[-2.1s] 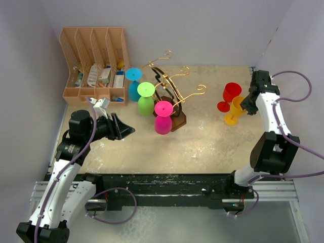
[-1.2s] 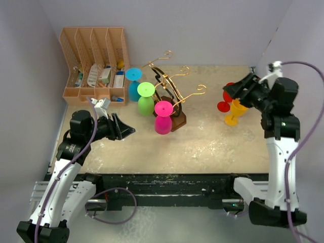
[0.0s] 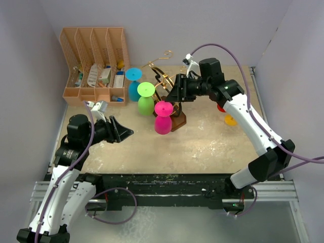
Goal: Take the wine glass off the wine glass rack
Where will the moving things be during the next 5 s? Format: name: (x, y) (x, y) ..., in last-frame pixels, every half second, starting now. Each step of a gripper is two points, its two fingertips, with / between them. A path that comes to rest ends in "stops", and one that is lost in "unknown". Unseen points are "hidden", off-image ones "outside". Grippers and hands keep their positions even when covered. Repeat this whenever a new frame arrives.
pink wine glass: (163, 119) (163, 119) (163, 119) (162, 122) (157, 124) (159, 123) (164, 120) (166, 117) (164, 116) (168, 114) (168, 105)
robot's right gripper: (166, 100)/(173, 100) (164, 102)/(171, 101) (163, 104)/(169, 104) (163, 107)/(167, 106) (162, 109)/(166, 108) (162, 108)/(166, 108) (161, 109)/(164, 108) (160, 110)/(161, 110) (159, 110)/(159, 110) (169, 105)/(169, 105) (170, 97)/(170, 97)

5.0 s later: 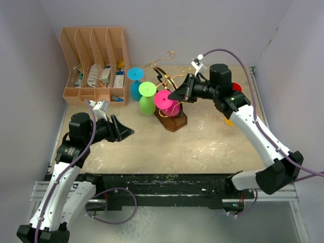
pink wine glass: (168, 104) (165, 95) (173, 87) (184, 81) (177, 86) (170, 91) (163, 100) (156, 111) (154, 115) (153, 118) (150, 122)
robot's left gripper: (127, 130)/(133, 130) (127, 130)/(133, 130) (127, 130)/(133, 130) (129, 125)/(134, 124) (132, 122)/(133, 119) (135, 126)/(135, 121) (135, 126)/(135, 121) (135, 128)/(134, 123) (135, 130)/(135, 128) stops
robot's right gripper: (170, 96)/(170, 96) (168, 87)/(168, 87) (173, 75)/(173, 75) (187, 95)/(187, 95) (158, 122)/(158, 122) (155, 119)/(155, 119) (149, 128)/(149, 128) (142, 139)/(142, 139) (140, 142)/(140, 142) (138, 143)/(138, 143) (137, 144)/(138, 143)

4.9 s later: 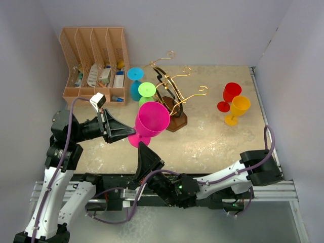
pink wine glass: (150, 122) (145, 121) (151, 115) (154, 124) (156, 126) (158, 124) (160, 122) (191, 113) (207, 117) (214, 116) (214, 106)
robot's left gripper: (135, 130)/(135, 130) (139, 128)/(139, 128) (141, 124)/(141, 124) (140, 127)/(140, 127) (140, 128)/(140, 128) (140, 128)/(140, 128) (139, 127)/(139, 126) (134, 123)/(138, 121) (134, 123)/(139, 121) (133, 124)/(138, 123) (133, 125)/(138, 124)
robot's right gripper: (137, 144)/(137, 144) (147, 144)/(150, 141) (178, 123)/(186, 118) (166, 88)/(175, 82) (166, 116)/(172, 109) (162, 120)/(167, 113) (169, 111)/(169, 111) (205, 103)/(205, 103) (221, 113)/(221, 113) (226, 115)/(226, 115) (226, 105)/(226, 105)

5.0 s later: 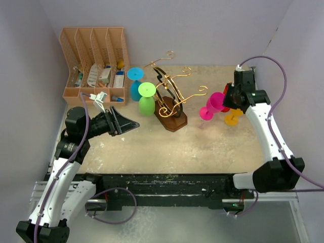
robot's left gripper: (133, 125)/(138, 124) (133, 126)/(138, 125) (132, 128)/(137, 127) (131, 130)/(137, 129) (130, 130)/(136, 129) (130, 129)/(136, 127) (128, 131)/(134, 129) (126, 134)/(133, 132) (125, 135)/(133, 134) stops
robot's right gripper: (226, 104)/(226, 104) (225, 101)/(225, 101) (223, 99)/(223, 99) (222, 100)/(223, 100) (222, 95)/(227, 97) (216, 74)/(224, 76) (164, 77)/(171, 76) (147, 83)/(154, 82) (147, 84)/(155, 82) (146, 87)/(153, 85) (146, 87)/(150, 86)

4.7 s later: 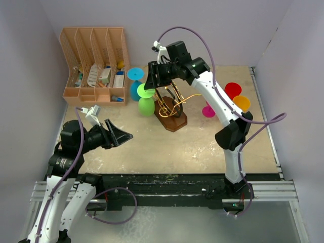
green wine glass: (146, 100) (151, 97) (154, 95) (155, 94) (155, 88) (151, 78) (153, 66) (158, 75) (164, 99) (167, 108) (163, 112)
robot's left gripper: (125, 137)/(132, 135) (125, 137)/(132, 135) (125, 137)/(132, 135) (125, 137)/(132, 135) (125, 136)/(132, 134) (125, 135)/(132, 134) (125, 135)/(133, 133) (127, 132)/(133, 130) (127, 129)/(131, 126) (132, 131)/(133, 126) (134, 133)/(134, 127)
robot's right gripper: (145, 88)/(152, 87) (146, 87)/(148, 86) (145, 89)/(146, 89) (146, 89)/(146, 89) (155, 79)/(155, 79) (151, 66)/(151, 66) (154, 57)/(154, 57) (151, 69)/(151, 69) (164, 108)/(164, 108) (154, 135)/(154, 135) (147, 140)/(147, 140)

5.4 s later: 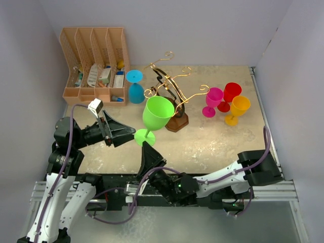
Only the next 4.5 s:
green wine glass: (156, 117) (151, 121) (146, 124) (146, 115) (146, 110) (150, 119) (152, 125) (153, 125) (163, 124) (188, 129)
robot's left gripper: (135, 135)/(135, 129) (135, 135)/(135, 132) (135, 135)/(135, 135) (138, 128)/(138, 128) (140, 122)/(140, 122) (139, 128)/(139, 128) (139, 129)/(139, 129) (139, 130)/(139, 130) (138, 128)/(139, 126) (136, 126)/(139, 124)
robot's right gripper: (142, 142)/(142, 142) (135, 145)/(135, 145) (134, 144)/(135, 143) (154, 141)/(160, 136) (184, 115)/(199, 107) (164, 86)/(175, 77) (165, 115)/(172, 104) (158, 117)/(162, 112) (168, 111)/(168, 111) (200, 122)/(200, 122)

